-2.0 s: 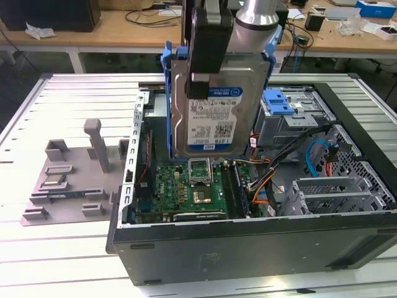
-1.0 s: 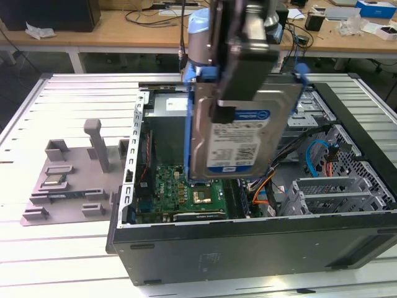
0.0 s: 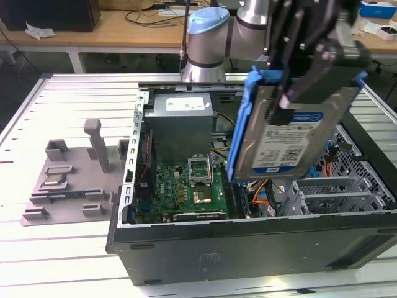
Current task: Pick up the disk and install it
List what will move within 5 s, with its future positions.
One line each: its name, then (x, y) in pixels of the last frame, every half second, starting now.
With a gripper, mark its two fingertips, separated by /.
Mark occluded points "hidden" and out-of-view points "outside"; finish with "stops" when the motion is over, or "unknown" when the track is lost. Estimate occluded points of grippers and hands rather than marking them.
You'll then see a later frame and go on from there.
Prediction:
hard disk in blue caddy: (289, 128) (313, 128) (332, 129) (356, 131) (375, 133) (385, 135) (383, 137) (380, 140) (376, 145) (371, 150) (365, 155)
gripper: (276, 109)/(284, 126) (297, 110)/(306, 126) (320, 112)/(330, 128) (341, 115)/(353, 130) (363, 116)/(376, 132) (373, 118)/(386, 134) (373, 119)/(386, 134) (369, 122)/(382, 138) (365, 127)/(377, 142) (358, 131)/(369, 146) (354, 135)/(365, 150)

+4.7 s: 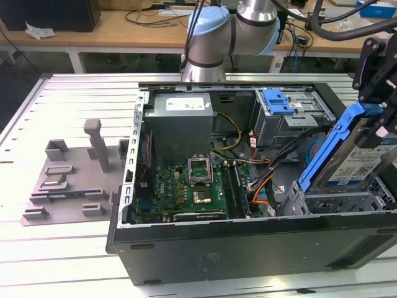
hard disk in blue caddy: (368, 151) (363, 157) (359, 161) (355, 165) (351, 169) (341, 180) (329, 192) (320, 202) stops
gripper: (357, 132)/(368, 147) (352, 137)/(362, 152) (348, 143)/(358, 158) (344, 148)/(354, 162) (340, 153)/(350, 168) (337, 158)/(346, 172) (334, 162)/(343, 176) (333, 160)/(344, 178) (335, 163)/(342, 175) (338, 169)/(338, 169) (337, 171)/(337, 172)

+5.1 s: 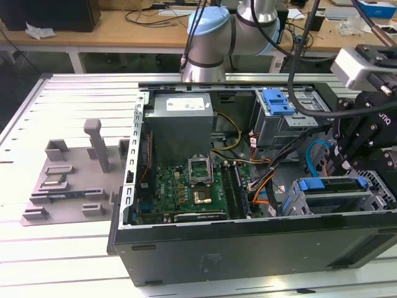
gripper: (337, 172)/(337, 173) (338, 177)/(338, 177) (338, 182)/(339, 183) (336, 186)/(336, 186) (343, 178)/(343, 178) (355, 163)/(356, 163) (359, 158)/(359, 158) (359, 158)/(360, 158) (363, 151)/(363, 151) (358, 144)/(359, 145) (352, 141)/(352, 142)

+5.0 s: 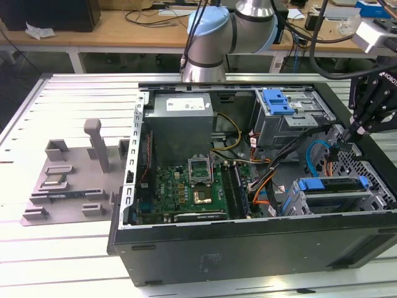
black SATA power connector: (344, 148) (344, 148) (344, 148) (344, 148) (344, 148) (344, 148) (343, 148) (343, 151) (344, 158) (347, 170) (347, 174)
gripper: (352, 141)/(352, 142) (351, 141)/(351, 141) (348, 137)/(354, 145) (346, 136)/(354, 147) (344, 140)/(352, 151) (341, 143)/(349, 154) (344, 147)/(346, 150) (343, 147)/(345, 150) (344, 156)/(347, 159) (349, 169)/(352, 173) (349, 174)/(351, 177)

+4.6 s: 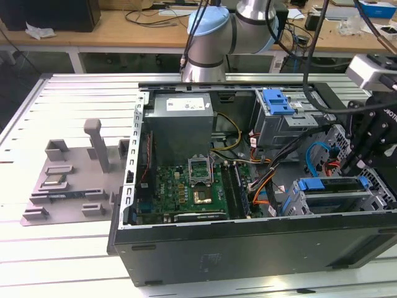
black SATA power connector: (348, 172) (347, 174) (346, 176) (345, 178) stops
gripper: (349, 171)/(351, 174) (348, 174)/(351, 177) (347, 174)/(349, 177) (346, 176)/(348, 179) (345, 177)/(347, 180) (345, 177)/(347, 181) (349, 169)/(354, 176) (360, 162)/(360, 162) (367, 153)/(367, 154) stops

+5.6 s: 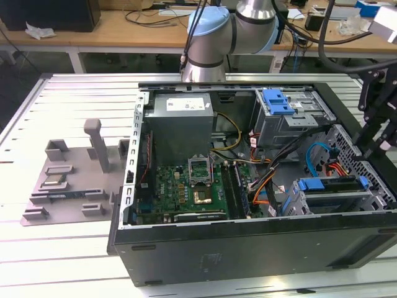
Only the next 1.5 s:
gripper: (363, 147)/(373, 159) (343, 145)/(352, 158) (334, 149)/(342, 161) (332, 151)/(341, 163)

